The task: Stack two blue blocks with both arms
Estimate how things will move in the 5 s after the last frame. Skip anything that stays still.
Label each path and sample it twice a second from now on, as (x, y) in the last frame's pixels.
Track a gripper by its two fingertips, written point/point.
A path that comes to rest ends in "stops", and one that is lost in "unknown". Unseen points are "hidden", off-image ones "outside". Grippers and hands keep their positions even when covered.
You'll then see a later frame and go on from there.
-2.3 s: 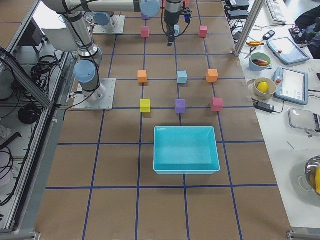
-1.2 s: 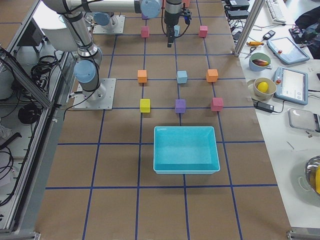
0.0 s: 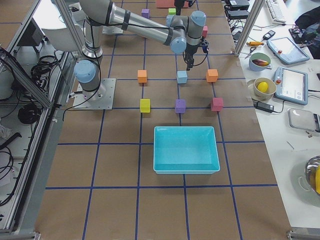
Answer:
light blue block: (182, 77) (182, 77) (182, 77) (190, 69) (199, 59) (207, 49) (206, 51) stops
light blue block: hidden hidden (175, 31) (177, 27) hidden hidden hidden (190, 20) hidden hidden (203, 38)
robot's left gripper: (177, 17)/(176, 24) (176, 23)/(175, 30) (174, 28)/(173, 34) (176, 30)/(175, 34) (178, 28)/(177, 32) (182, 24)/(181, 28) (187, 21)/(186, 25) (190, 19)/(190, 23) (193, 19)/(194, 22) (199, 24)/(200, 28) (202, 35)/(204, 39)
robot's right gripper: (187, 62)/(188, 71) (184, 70)/(185, 79) (182, 74)/(183, 81) (191, 66)/(192, 71) (204, 52)/(204, 57) (208, 47)/(208, 52) (206, 48)/(206, 53) (204, 46)/(204, 54) (205, 40)/(204, 49) (200, 41)/(200, 50) (182, 45)/(182, 55)

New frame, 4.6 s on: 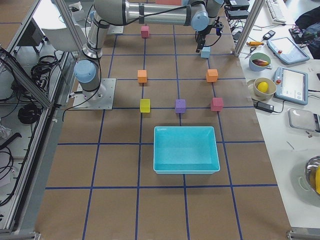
light blue block: hidden (204, 38) (205, 41) (206, 43) stops
robot's left gripper: (200, 27)/(201, 30) (203, 36)/(205, 40) (205, 40)/(207, 44) (206, 42)/(208, 46) (206, 42)/(208, 46) stops
robot's right gripper: (197, 42)/(197, 52) (178, 43)/(178, 54) (172, 39)/(170, 49) (171, 37)/(170, 48) stops

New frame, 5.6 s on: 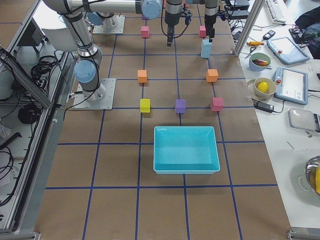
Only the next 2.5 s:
robot's left gripper: (207, 36)/(211, 42) (206, 21)/(209, 27) outside/(198, 1) outside outside outside

